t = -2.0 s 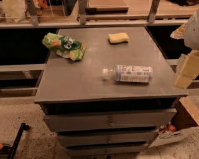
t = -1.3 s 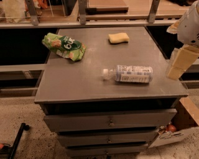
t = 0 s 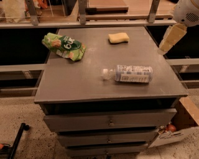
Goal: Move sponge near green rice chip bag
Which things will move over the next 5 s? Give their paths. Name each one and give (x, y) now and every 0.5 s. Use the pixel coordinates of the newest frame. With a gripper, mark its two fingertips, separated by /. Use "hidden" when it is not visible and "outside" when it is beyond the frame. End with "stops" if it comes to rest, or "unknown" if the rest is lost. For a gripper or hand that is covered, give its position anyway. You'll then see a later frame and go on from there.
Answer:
robot gripper: (160, 53)/(160, 46) (156, 51)/(156, 44) (151, 44)/(151, 39) (141, 40)/(142, 35) (130, 37)/(132, 33) (127, 38)/(129, 34) (123, 39)/(124, 35) (118, 40)/(119, 35) (115, 42)/(117, 36) (113, 43)/(115, 37) (111, 43)/(113, 37)

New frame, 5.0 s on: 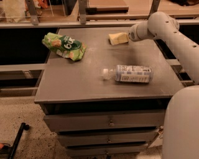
yellow sponge: (119, 38) (119, 38) (119, 38) (119, 38) (119, 38) (119, 38) (119, 38) (119, 38) (119, 38) (126, 30) (131, 24)
robot gripper: (111, 43)/(113, 37) (111, 43)/(113, 36) (115, 43)/(116, 35) (115, 43)/(116, 35) (115, 43)/(117, 36) (115, 43)/(117, 36) (115, 43)/(117, 36) (115, 43)/(117, 36) (115, 43)/(117, 36) (123, 35)/(124, 28) (129, 29)/(130, 22)

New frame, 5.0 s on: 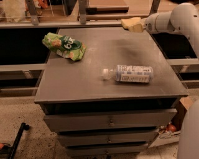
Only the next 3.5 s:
yellow sponge: (131, 24) (128, 27) (125, 31) (119, 36) (108, 42) (99, 47) (95, 49) (95, 48)
robot gripper: (129, 29)/(130, 22) (127, 33)/(128, 25) (125, 37)/(126, 29) (121, 42)/(121, 33) (111, 49)/(110, 39) (103, 53)/(101, 43) (98, 55)/(96, 45) (98, 54)/(96, 44)

